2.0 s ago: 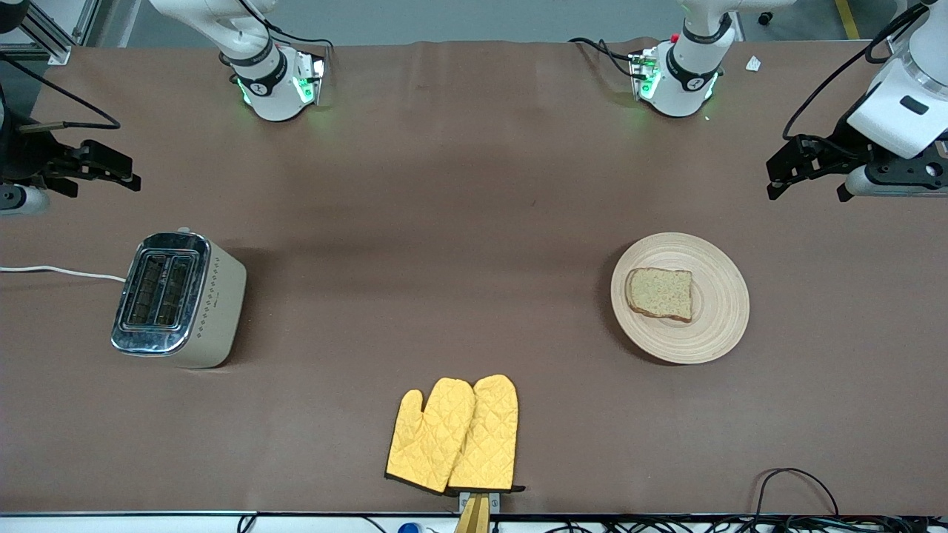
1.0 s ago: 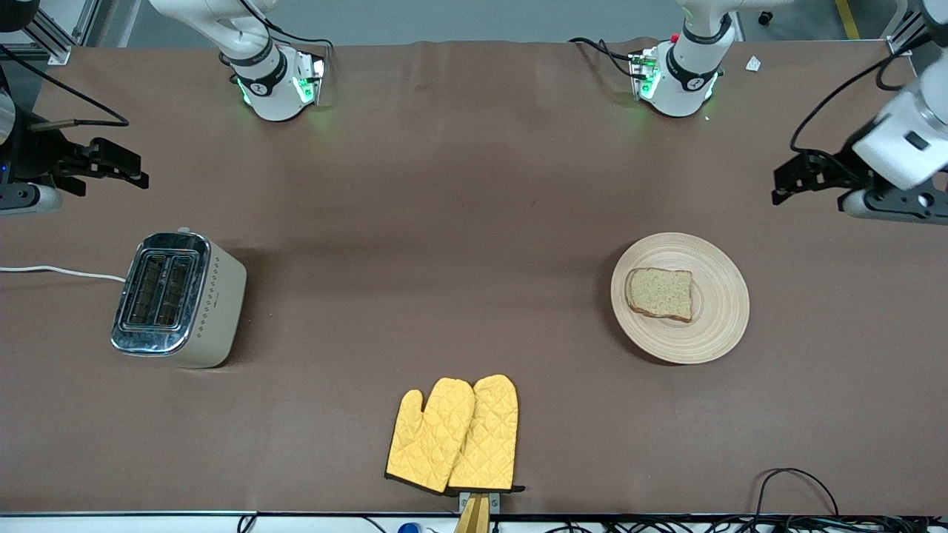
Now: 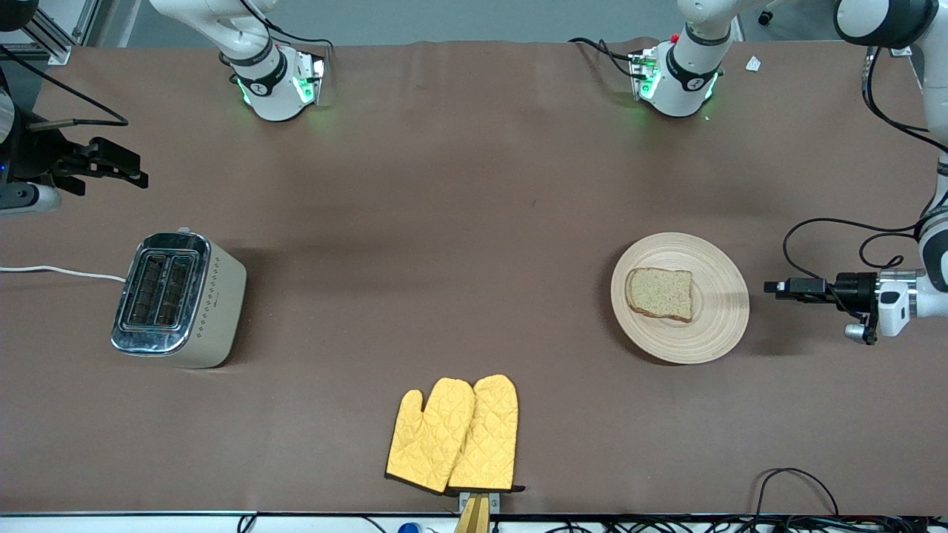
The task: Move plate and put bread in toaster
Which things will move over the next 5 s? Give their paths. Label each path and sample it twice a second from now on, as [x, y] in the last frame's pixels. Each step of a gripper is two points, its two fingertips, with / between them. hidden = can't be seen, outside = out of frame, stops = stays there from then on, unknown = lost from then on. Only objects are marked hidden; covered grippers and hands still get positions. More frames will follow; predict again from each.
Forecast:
round wooden plate: [680, 298] [680, 298] [680, 297] [677, 296] [622, 296] [492, 302] [395, 293] [364, 285] stops
slice of bread: [661, 293] [661, 293] [660, 293] [656, 292] [603, 290] [475, 297] [380, 289] [351, 282] stops
robot's left gripper: [766, 287]/[776, 294] [741, 293]/[748, 301] [736, 296]/[740, 301] [736, 298]/[737, 299] [690, 300]/[690, 302] [545, 315]/[546, 316] [438, 282]/[441, 283] [414, 276]/[420, 278] [444, 309]/[463, 313] [563, 325]/[581, 330] [682, 313]/[707, 325]
robot's right gripper: [87, 189]/[145, 182] [87, 187]/[145, 180] [87, 187]/[145, 180] [87, 187]/[145, 180] [87, 187]/[145, 180] [93, 187]/[151, 179] [89, 187]/[147, 179] [89, 186]/[147, 178] [97, 186]/[155, 178] [139, 210]/[194, 203] [208, 253]/[257, 246]

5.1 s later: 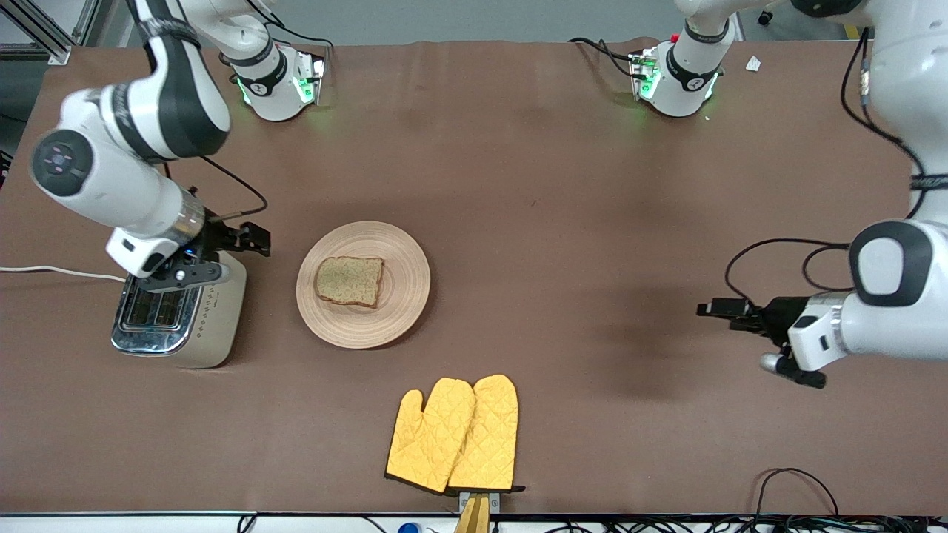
slice of bread: [350, 281] [350, 281] [350, 281] [350, 281] [350, 281] [350, 281] [351, 281] [353, 279] [324, 275] [270, 271] [218, 264]
robot's left gripper: [700, 309]/[731, 322] [762, 254]/[812, 263] [774, 229]/[830, 237] [777, 217]/[835, 225] [791, 202]/[853, 207] stops
robot's right gripper: [220, 260]/[267, 252] [263, 275]/[305, 270] [297, 285]/[336, 280] [303, 288]/[338, 284] [306, 285]/[339, 282] [316, 284]/[334, 283] [322, 284]/[325, 283] [327, 279]/[329, 278] [298, 269]/[301, 269] [250, 253]/[253, 253] [165, 240]/[169, 241]

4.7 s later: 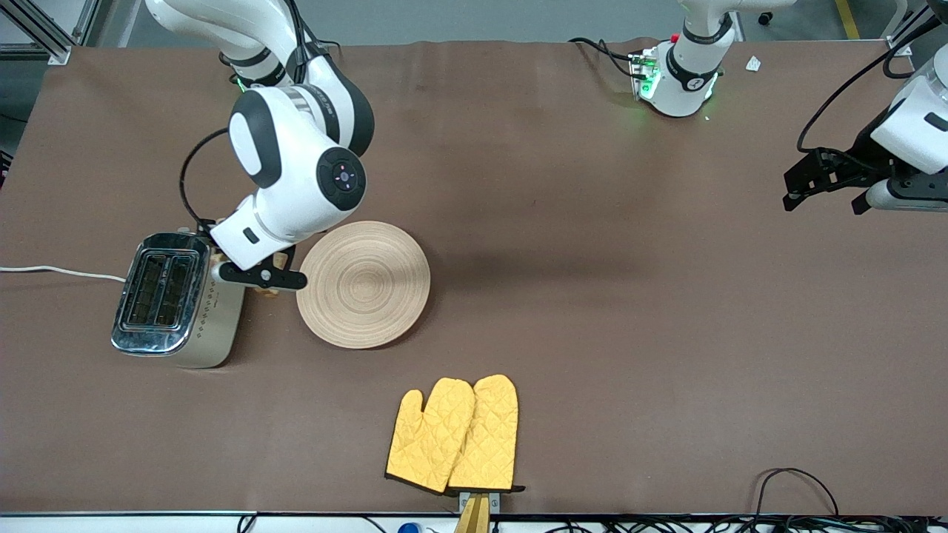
slice of bread: [249, 269] [199, 261] [158, 256] [149, 262] [145, 270] [156, 282] [164, 291] stops
robot's right gripper: [218, 248]/[221, 249] [135, 241]/[139, 242] [139, 249]/[142, 250] [122, 259]/[125, 260] [122, 264]/[125, 265] [127, 266]/[136, 269] [117, 266]/[164, 278] [185, 255]/[238, 270] [161, 242]/[219, 257] [90, 206]/[147, 213] [52, 188]/[111, 189]

